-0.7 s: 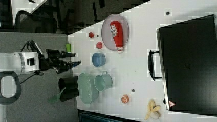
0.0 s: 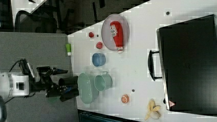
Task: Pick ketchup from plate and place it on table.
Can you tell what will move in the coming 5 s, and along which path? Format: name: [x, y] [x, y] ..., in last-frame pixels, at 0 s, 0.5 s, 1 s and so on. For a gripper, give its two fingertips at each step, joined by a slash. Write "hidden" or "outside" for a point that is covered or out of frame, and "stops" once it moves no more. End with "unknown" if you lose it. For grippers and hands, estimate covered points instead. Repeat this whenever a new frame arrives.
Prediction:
red ketchup bottle: [117, 35] [117, 35] [117, 35] [117, 35] [117, 35] [117, 35] [117, 34] [111, 34] [99, 36] [97, 43] [107, 56]
black robot gripper: [73, 88]/[68, 71] [88, 74]/[83, 64] [102, 60]/[98, 56] [113, 50]/[108, 49] [118, 45]/[113, 44] [123, 39]/[118, 39] [125, 35]/[120, 35] [119, 34]/[115, 34] [107, 37]/[103, 37] [106, 45]/[102, 45] [115, 58]/[111, 58]

